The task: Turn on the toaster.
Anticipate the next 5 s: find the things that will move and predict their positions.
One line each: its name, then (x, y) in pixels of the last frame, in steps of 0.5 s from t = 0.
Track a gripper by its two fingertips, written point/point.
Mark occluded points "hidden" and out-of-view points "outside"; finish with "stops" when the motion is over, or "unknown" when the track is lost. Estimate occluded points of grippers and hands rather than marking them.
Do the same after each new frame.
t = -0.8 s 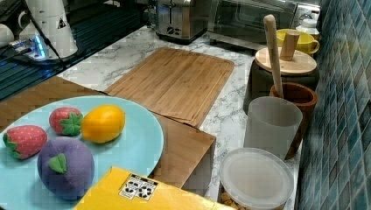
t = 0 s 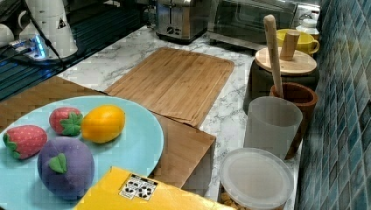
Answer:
toaster lever: (170, 5) (170, 5) (170, 5) (170, 5) (170, 5) (170, 6) (169, 13) (169, 20) stops
black robot gripper: outside outside outside outside outside outside outside (165, 18)/(171, 19) (165, 16)/(171, 17) (165, 11)/(171, 12) (165, 7)/(171, 8)

